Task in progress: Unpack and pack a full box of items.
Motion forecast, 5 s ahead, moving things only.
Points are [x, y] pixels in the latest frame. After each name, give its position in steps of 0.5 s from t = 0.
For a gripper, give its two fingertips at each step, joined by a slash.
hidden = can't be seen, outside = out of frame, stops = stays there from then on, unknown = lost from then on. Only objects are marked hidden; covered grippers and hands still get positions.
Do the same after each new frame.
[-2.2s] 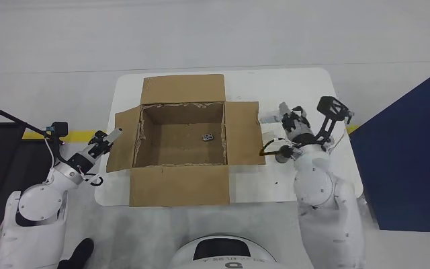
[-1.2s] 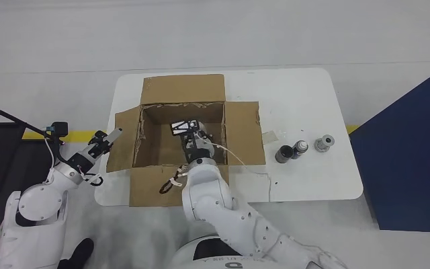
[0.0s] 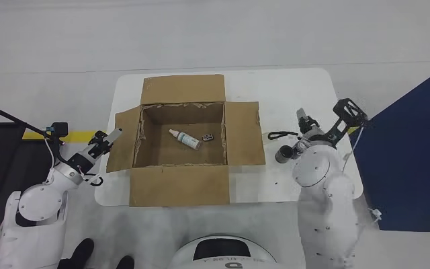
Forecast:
silver flanged metal part: hidden [324, 143] [324, 143] [325, 143] [289, 115] [224, 128] [203, 139] hidden [214, 161] stops
robot's right gripper: [299, 108]/[331, 138] [324, 121]/[350, 153] [320, 129]/[338, 149] [325, 136]/[334, 144] [290, 108]/[298, 115] [215, 123]/[226, 124] [195, 141]/[207, 138] [180, 138]/[219, 132] [269, 112]/[300, 133] [300, 129]/[324, 156] [293, 131]/[321, 158]

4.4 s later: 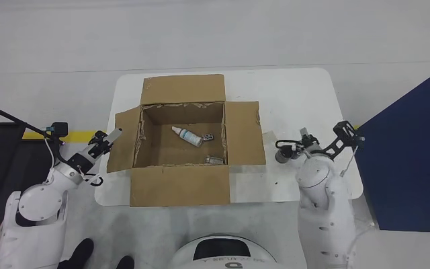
blue spray can: [298, 149] hidden hidden [307, 140] [241, 132] [204, 137] hidden [206, 134] [212, 139] [217, 142] [217, 142]
robot's right gripper: [302, 127]/[327, 157] [294, 131]/[321, 157] [298, 137]/[315, 153] [312, 130]/[320, 140] [238, 121]/[252, 124] [194, 127]/[208, 126] [202, 131]/[216, 129] [201, 113]/[248, 116] [268, 121]/[302, 137] [280, 137]/[310, 154] [270, 142]/[303, 156]

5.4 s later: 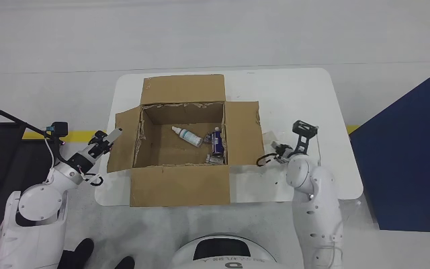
black hollow cylinder: [283, 154] [285, 149] [266, 139] [237, 133] [194, 142] [178, 148] [183, 149] [188, 150] stops
robot's left gripper: [106, 135]/[120, 130] [106, 135]/[120, 130] [106, 135]/[120, 130] [106, 135]/[120, 130] [106, 135]/[120, 130] [106, 135]/[120, 130] [98, 137]/[115, 130] [86, 171]/[112, 157] [87, 164]/[119, 154] [78, 152]/[105, 144] [112, 135]/[145, 140]
robot's right gripper: [272, 142]/[299, 153] [281, 138]/[296, 145] [283, 118]/[288, 124] [233, 120]/[246, 122] [178, 129]/[197, 127] [171, 139]/[189, 136] [158, 129]/[199, 126] [186, 108]/[225, 111] [202, 103]/[238, 110] [208, 104]/[241, 112] [208, 104]/[241, 112]

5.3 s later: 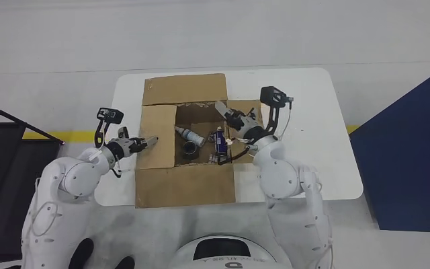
cardboard box: [187, 140] [185, 140] [183, 140] [182, 140] [181, 141] [181, 141] [181, 141] [181, 141] [180, 145] [179, 148] [179, 149]
clear packing tape strip: hidden hidden [257, 140] [257, 140] [257, 140] [257, 140] hidden hidden [247, 137] stops
robot's left gripper: [125, 132]/[158, 138] [124, 131]/[157, 138] [127, 131]/[160, 139] [121, 130]/[154, 137] [115, 127]/[148, 132] [95, 126]/[123, 121] [103, 132]/[127, 128] [102, 139]/[125, 135] [105, 141]/[127, 138] [105, 141]/[130, 138] [109, 153]/[128, 158]
robot's right gripper: [215, 101]/[247, 112] [246, 111]/[270, 131] [243, 109]/[248, 126] [185, 125]/[207, 134] [182, 123]/[208, 134] [189, 110]/[213, 123] [221, 69]/[236, 95] [210, 62]/[232, 87] [217, 53]/[224, 83] [212, 75]/[219, 99] [191, 89]/[207, 107]

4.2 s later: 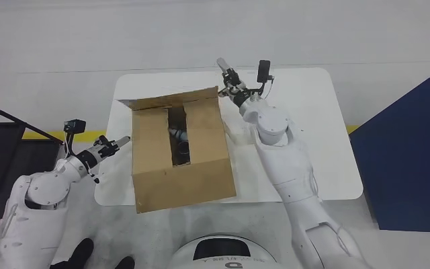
robot's left gripper: [106, 141]/[129, 138] [107, 144]/[130, 141] [107, 167]/[127, 181] [114, 165]/[137, 181] [120, 160]/[141, 178] [112, 148]/[131, 160] [114, 136]/[134, 139] [111, 139]/[133, 138] [114, 130]/[138, 125] [125, 135]/[151, 133] [121, 134]/[147, 131]
robot's right gripper: [218, 58]/[221, 87] [204, 85]/[215, 105] [183, 91]/[202, 108] [177, 92]/[198, 108] [180, 91]/[200, 107] [197, 75]/[203, 94] [192, 102]/[201, 120] [186, 105]/[202, 123] [184, 107]/[202, 125] [198, 98]/[208, 115] [215, 103]/[230, 122]

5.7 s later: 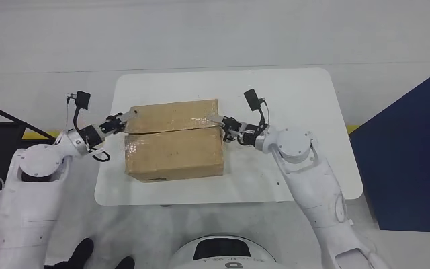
clear packing tape strip: [243, 141] [243, 142] [242, 143] [242, 143] [242, 143] [242, 143] [242, 143] [236, 151] [232, 140] [229, 130] [227, 124]
robot's left gripper: [127, 119]/[135, 112] [130, 110]/[138, 100] [129, 101]/[142, 94] [128, 119]/[122, 121] [146, 125]/[140, 122] stops
robot's right gripper: [207, 115]/[223, 132] [216, 118]/[230, 135] [233, 103]/[239, 122] [232, 97]/[237, 116] [230, 97]/[237, 115] [238, 101]/[254, 116] [233, 119]/[258, 126] [222, 161]/[251, 150] [212, 141]/[239, 136] [226, 118]/[250, 121] [225, 113]/[255, 116]

